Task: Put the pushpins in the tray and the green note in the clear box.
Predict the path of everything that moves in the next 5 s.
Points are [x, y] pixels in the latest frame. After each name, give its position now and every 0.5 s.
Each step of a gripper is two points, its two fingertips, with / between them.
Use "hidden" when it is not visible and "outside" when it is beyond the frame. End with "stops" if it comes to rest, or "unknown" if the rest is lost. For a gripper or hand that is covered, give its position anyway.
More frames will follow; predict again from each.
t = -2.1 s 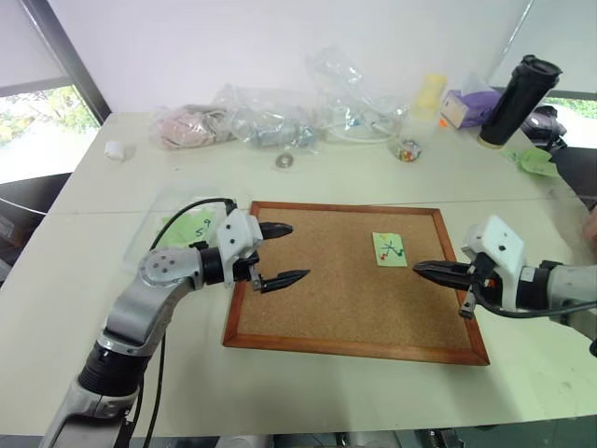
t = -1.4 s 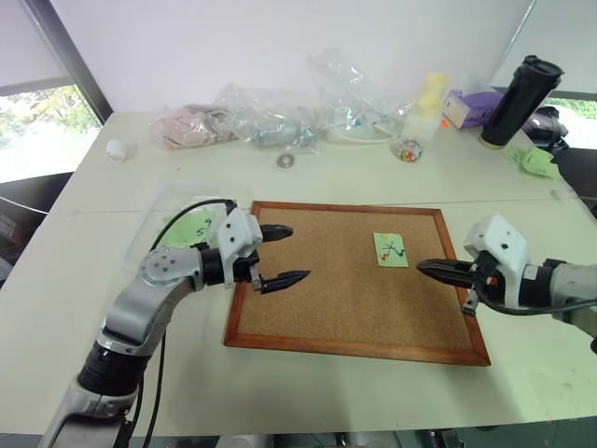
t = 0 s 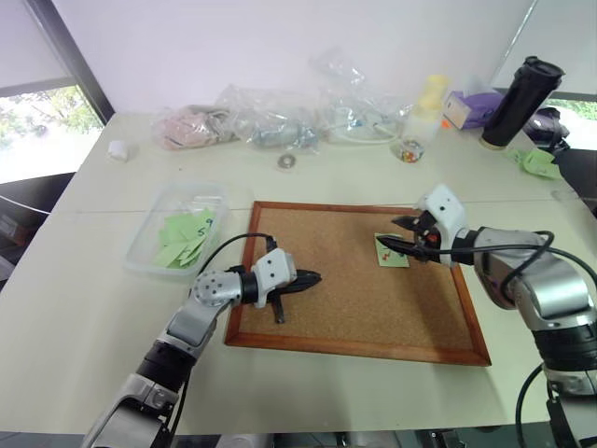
yellow pushpin: hidden [383, 237] [383, 237] [414, 229] [479, 238] [519, 272] [511, 277] [509, 278] hidden hidden hidden
blue pushpin: hidden hidden hidden hidden [496, 284] [498, 286] [493, 284] [474, 281] [475, 287] hidden hidden
right gripper: [377, 238]/[392, 220] [376, 244]/[392, 228] [382, 238]/[386, 235] [412, 229]/[416, 227] [476, 238]/[481, 236] [517, 272]/[521, 270] [506, 280]/[515, 277] [490, 278]/[522, 275] [473, 256]/[505, 249] [405, 256]/[431, 240] [396, 259]/[417, 247]

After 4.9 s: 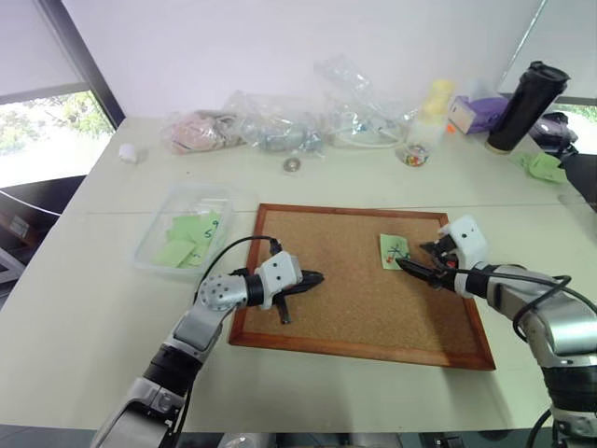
green pushpin: [406, 255] [404, 255] [430, 261] [473, 271] [516, 281] [512, 286] [498, 283] hidden hidden hidden hidden
right gripper: [396, 259]/[419, 245] [399, 256]/[408, 251] [426, 261]/[432, 258] [470, 271]/[475, 269] [514, 281]/[517, 279] [511, 287]/[515, 285] [496, 287]/[522, 285] [444, 260]/[478, 249] [384, 257]/[412, 242] [380, 263]/[407, 247] [381, 263]/[406, 247]

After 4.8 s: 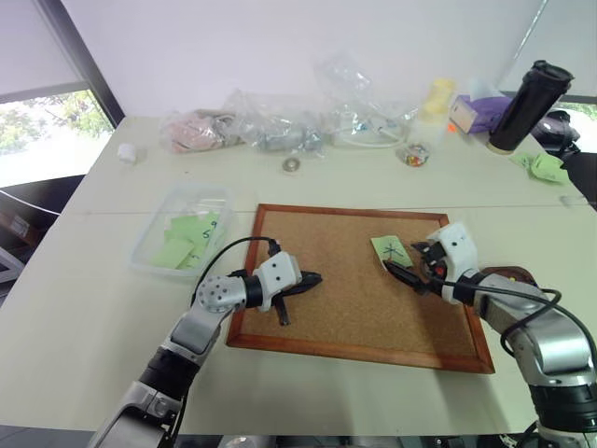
green paper note: [392, 252] [392, 252] [391, 253] [390, 246] [383, 241] [374, 240] [365, 240] [356, 240] [333, 244] stops
red pushpin: [388, 260] [388, 260] [387, 261] [385, 254] [378, 250] [368, 250] [357, 251] [352, 251] [443, 245] [511, 273] [519, 282]
left gripper: [323, 280]/[321, 276] [323, 280]/[321, 276] [322, 280]/[321, 276] [322, 280]/[321, 276] [331, 269]/[325, 265] [344, 252]/[332, 246] [357, 234]/[338, 227] [354, 233]/[345, 230] [332, 236]/[328, 234] stops
right gripper: [382, 261]/[410, 245] [378, 265]/[399, 251] [379, 264]/[390, 256] [381, 254]/[387, 251] [374, 250]/[379, 246] [364, 251]/[368, 247] [354, 253]/[357, 247] [349, 254]/[352, 247] [440, 246]/[444, 242] [509, 273]/[513, 271] [518, 282]/[521, 280]

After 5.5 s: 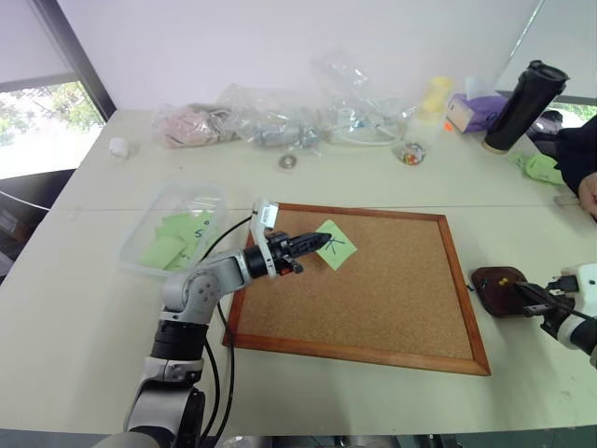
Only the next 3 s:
green paper note: [334, 245] [336, 245] [337, 246] [338, 245] [336, 237] [259, 182] [181, 217]
red pushpin: [516, 285] [507, 290] [500, 291] [503, 295] [506, 297] stops
left gripper: [331, 236]/[328, 234] [334, 236]/[331, 234] [334, 237]/[331, 235] [335, 236]/[333, 234] [334, 228]/[331, 226] [257, 173]/[254, 171] [180, 207]/[176, 205]
right gripper: [514, 285]/[518, 283] [505, 290]/[512, 288] [499, 291]/[511, 288] [496, 295]/[512, 289] [479, 249]/[495, 239] [404, 242]/[416, 227] [389, 246]/[399, 231]

